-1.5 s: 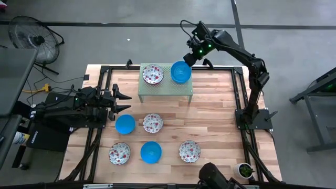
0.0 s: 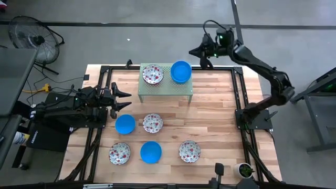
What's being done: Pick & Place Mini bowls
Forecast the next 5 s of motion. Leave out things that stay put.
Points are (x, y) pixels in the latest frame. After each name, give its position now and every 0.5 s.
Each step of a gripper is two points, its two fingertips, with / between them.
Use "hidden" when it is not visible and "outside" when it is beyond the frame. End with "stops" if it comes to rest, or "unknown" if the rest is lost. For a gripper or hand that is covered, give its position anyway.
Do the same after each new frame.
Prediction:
robot's right gripper: (189, 52)/(189, 52) (185, 61)/(185, 61) (184, 64)/(184, 64) (182, 60)/(182, 60) (173, 61)/(173, 61) (172, 64)/(172, 64) (178, 55)/(178, 55) (188, 51)/(188, 51) (190, 58)/(190, 58) (190, 68)/(190, 68) (191, 75)/(191, 74)

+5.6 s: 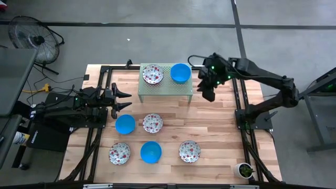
floral bowl with pink outside: (190, 151) (190, 151) (190, 151) (190, 151) (190, 151) (190, 151) (192, 151) (188, 141) (180, 125) (169, 90) (164, 67)
robot's left gripper: (132, 96)/(132, 103) (132, 96)/(132, 103) (132, 96)/(132, 103) (132, 98)/(132, 105) (132, 100)/(132, 107) (132, 101)/(131, 108) (132, 101)/(131, 108) (132, 101)/(131, 108) (132, 96)/(132, 103) (133, 83)/(135, 89) (142, 75)/(145, 81)
robot's right gripper: (197, 91)/(197, 88) (198, 103)/(199, 100) (201, 116)/(203, 113) (201, 134)/(203, 131) (201, 142)/(205, 141) (199, 152)/(205, 150) (197, 152)/(202, 150) (196, 147)/(196, 147) (186, 128)/(186, 128) (176, 79)/(176, 79) (170, 59)/(170, 59)

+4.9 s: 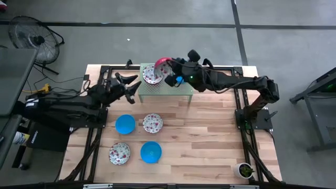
floral bowl with pink outside: (164, 68) (162, 64) (160, 68) (158, 72) (157, 74) (156, 73) (154, 70) (148, 67) stops
robot's left gripper: (138, 76)/(141, 82) (152, 68)/(157, 74) (151, 62)/(157, 68) (152, 63)/(155, 67) (151, 64)/(153, 65) (152, 66)/(153, 66) (148, 61)/(149, 62) (146, 59)/(146, 60) (149, 62)/(150, 63) (149, 64)/(149, 65) (145, 63)/(146, 63)
robot's right gripper: (171, 60)/(171, 60) (167, 56)/(167, 56) (164, 62)/(164, 62) (163, 64)/(163, 64) (162, 65)/(163, 64) (162, 68)/(165, 62) (179, 57)/(183, 51) (195, 61)/(199, 55) (199, 68)/(202, 62) stops

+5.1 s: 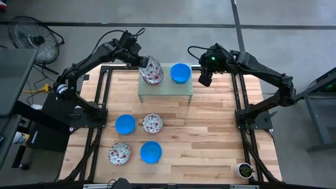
floral bowl with pink outside: (149, 67) (154, 72) stops
robot's left gripper: (146, 64)/(146, 64) (150, 68)/(150, 68) (150, 67)/(151, 68) (149, 62)/(152, 64) (149, 59)/(153, 63) (148, 59)/(149, 61) (151, 67)/(152, 68) (152, 71)/(153, 73) (151, 68)/(152, 69) (137, 72)/(138, 73) (130, 94)/(131, 96)
robot's right gripper: (199, 70)/(202, 64) (199, 70)/(201, 64) (199, 70)/(201, 64) (199, 70)/(202, 65) (199, 71)/(202, 65) (203, 69)/(206, 64) (206, 67)/(208, 62) stops

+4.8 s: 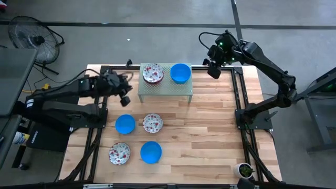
blue bowl: (125, 124) (125, 124) (125, 124) (125, 124) (125, 124) (125, 124) (125, 124) (125, 126) (125, 127) (128, 124) (139, 110)
robot's left gripper: (132, 86)/(133, 87) (128, 104)/(129, 105) (125, 108)/(126, 114) (125, 110)/(126, 117) (120, 113)/(122, 119) (120, 114)/(122, 119) (121, 116)/(123, 122) (121, 118)/(123, 121) (122, 119)/(122, 119) (125, 115)/(125, 115) (133, 103)/(133, 103)
robot's right gripper: (208, 66)/(210, 61) (207, 67)/(209, 62) (206, 68)/(208, 63) (207, 69)/(209, 64) (208, 70)/(210, 65) stops

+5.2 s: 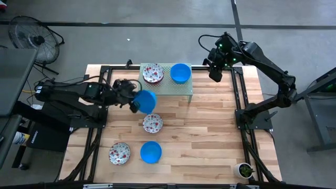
blue bowl: (145, 101) (158, 84) (170, 70) (178, 65) (180, 66) (180, 68) stops
robot's left gripper: (139, 93)/(139, 93) (153, 75)/(153, 75) (167, 63)/(167, 63) (175, 55)/(175, 55) (175, 60)/(175, 60) (175, 60)/(175, 60) (174, 60)/(175, 62) (175, 52)/(177, 56) (177, 56)/(177, 60) (175, 59)/(175, 63) (174, 60)/(175, 62)
robot's right gripper: (208, 71)/(210, 66) (208, 71)/(210, 67) (211, 70)/(214, 66) (217, 69)/(220, 65) stops

